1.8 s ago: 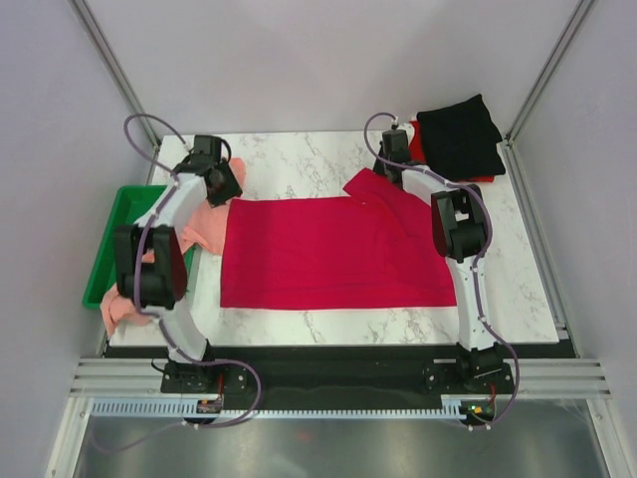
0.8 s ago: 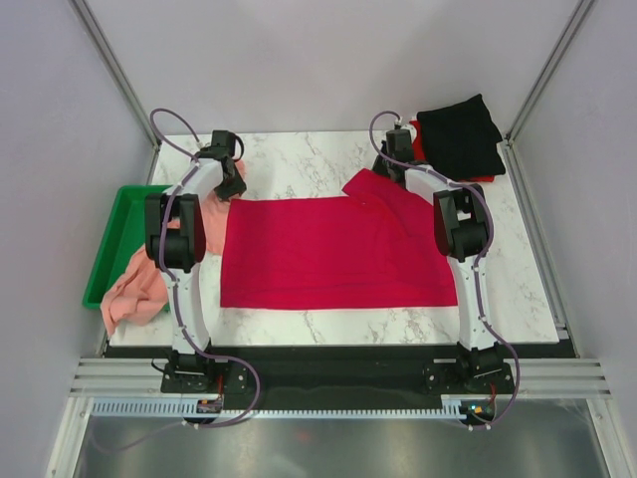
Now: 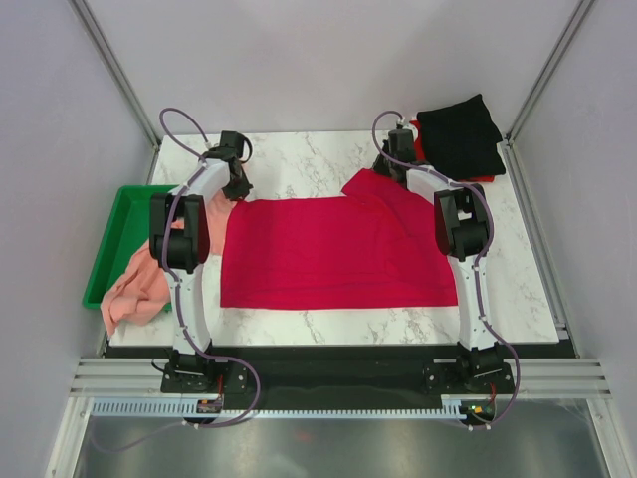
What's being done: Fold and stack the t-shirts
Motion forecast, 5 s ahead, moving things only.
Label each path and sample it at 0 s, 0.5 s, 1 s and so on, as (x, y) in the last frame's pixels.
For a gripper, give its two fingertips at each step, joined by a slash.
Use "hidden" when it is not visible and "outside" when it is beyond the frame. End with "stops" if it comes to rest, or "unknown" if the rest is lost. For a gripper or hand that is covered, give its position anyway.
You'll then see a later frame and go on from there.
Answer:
crimson t-shirt: (344, 249) (344, 249) (346, 250) (346, 255) (346, 260) (346, 262) (346, 264) (346, 265) (345, 264) (319, 260) (322, 245)
robot's left gripper: (240, 199)/(242, 198) (241, 198)/(241, 198) (239, 199)/(239, 199) (235, 217)/(235, 217) (225, 217)/(225, 217) (222, 220)/(222, 220) (222, 233)/(222, 233) (203, 244)/(223, 233) (270, 247)/(285, 245) (269, 288)/(284, 284) (289, 307)/(304, 300)
robot's right gripper: (376, 166)/(376, 166) (375, 168)/(375, 168) (389, 177)/(389, 177) (412, 208)/(412, 208) (427, 227)/(427, 227) (442, 241)/(442, 241) (452, 255)/(452, 255) (446, 254)/(470, 274) (407, 254)/(430, 270) (363, 205)/(385, 216) (318, 163)/(335, 173)

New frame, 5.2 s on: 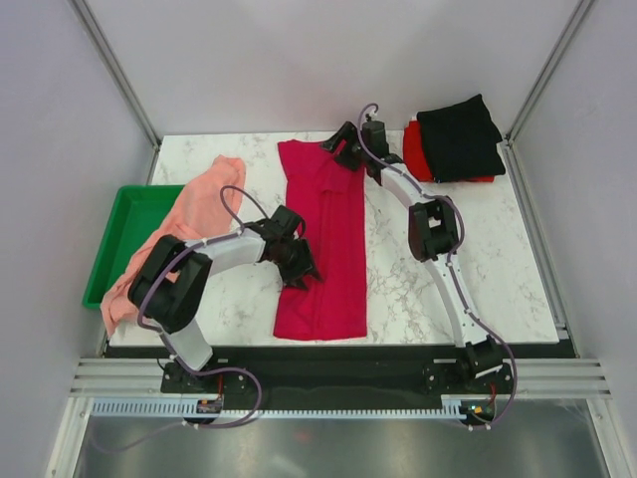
crimson t-shirt: (324, 238) (332, 232) (332, 232) (332, 232) (332, 232) (332, 232) (332, 232) (333, 232) (335, 227) (335, 200) (335, 198)
robot's left gripper: (307, 288)/(321, 281) (314, 265)/(334, 257) (279, 289)/(300, 281) (265, 319)/(284, 312) (268, 328)/(285, 321) (274, 324)/(289, 318) (278, 322)/(287, 318) (286, 321)/(286, 321) (293, 295)/(293, 295) (294, 213)/(294, 213) (296, 205)/(296, 205)
robot's right gripper: (323, 149)/(337, 160) (334, 146)/(350, 157) (343, 176)/(369, 183) (368, 318)/(386, 322) (368, 318)/(374, 319) (365, 322)/(378, 325) (369, 325)/(369, 325) (374, 326)/(374, 326) (380, 311)/(380, 311) (378, 220)/(378, 220) (377, 210)/(377, 210)

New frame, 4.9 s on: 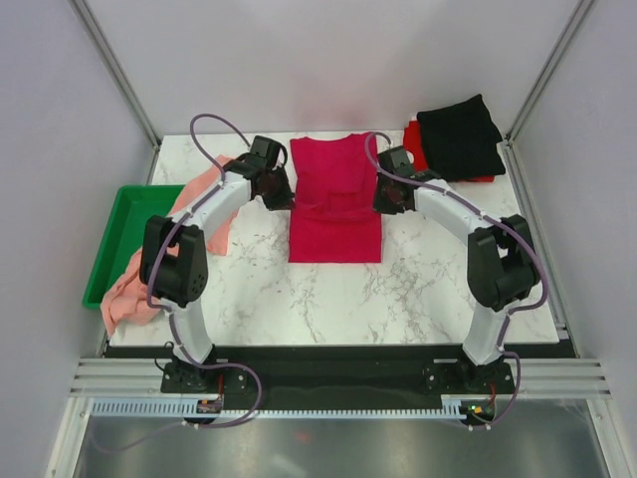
crimson t-shirt: (335, 198) (335, 198) (335, 198) (335, 198) (335, 198) (335, 198) (335, 207) (337, 223) (337, 225) (335, 220) (335, 218)
robot's left gripper: (294, 206)/(294, 206) (294, 194)/(307, 187) (278, 211)/(293, 204) (277, 260)/(290, 253) (286, 258)/(298, 252) (297, 262)/(297, 262) (293, 263)/(293, 263) (292, 269)/(292, 269) (289, 219)/(289, 219) (283, 181)/(293, 173) (271, 199)/(289, 182)
robot's right gripper: (378, 210)/(378, 210) (371, 186)/(386, 190) (373, 214)/(388, 217) (374, 258)/(387, 262) (373, 254)/(378, 256) (375, 256)/(375, 256) (380, 259)/(380, 259) (393, 258)/(393, 258) (386, 214)/(386, 214) (363, 169)/(379, 175) (368, 193)/(388, 202)

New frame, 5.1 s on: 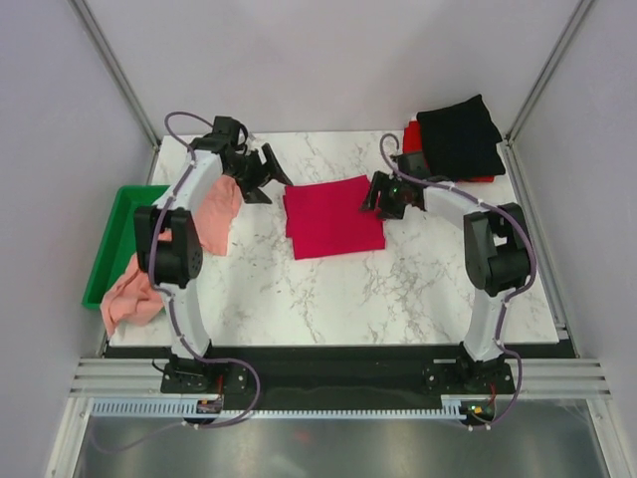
crimson t-shirt: (334, 218) (315, 224) (317, 226) (317, 226) (319, 226) (335, 218) (391, 179) (427, 143) (440, 136) (451, 134) (450, 136)
robot's left gripper: (271, 201)/(291, 185) (255, 228)/(277, 214) (234, 235)/(259, 228) (212, 254)/(240, 247) (198, 259)/(232, 250) (205, 279)/(236, 267) stops
robot's right gripper: (362, 210)/(379, 216) (335, 246)/(352, 249) (340, 207)/(364, 211) (362, 213)/(384, 221) (354, 215)/(360, 217) (378, 194)/(378, 194) (429, 141)/(429, 141) (445, 109)/(445, 109) (462, 101)/(462, 101) (481, 96)/(481, 96) (489, 105)/(489, 105)

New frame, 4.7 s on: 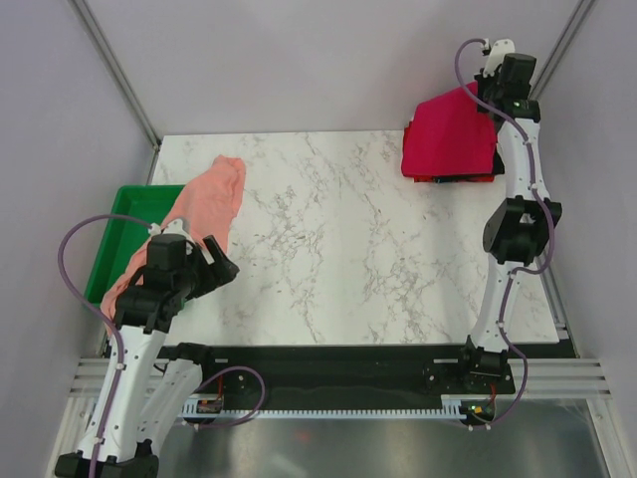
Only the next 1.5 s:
robot's right gripper: (483, 97)/(483, 97) (488, 119)/(518, 119) (524, 52)/(559, 63) (397, 128)/(428, 138)

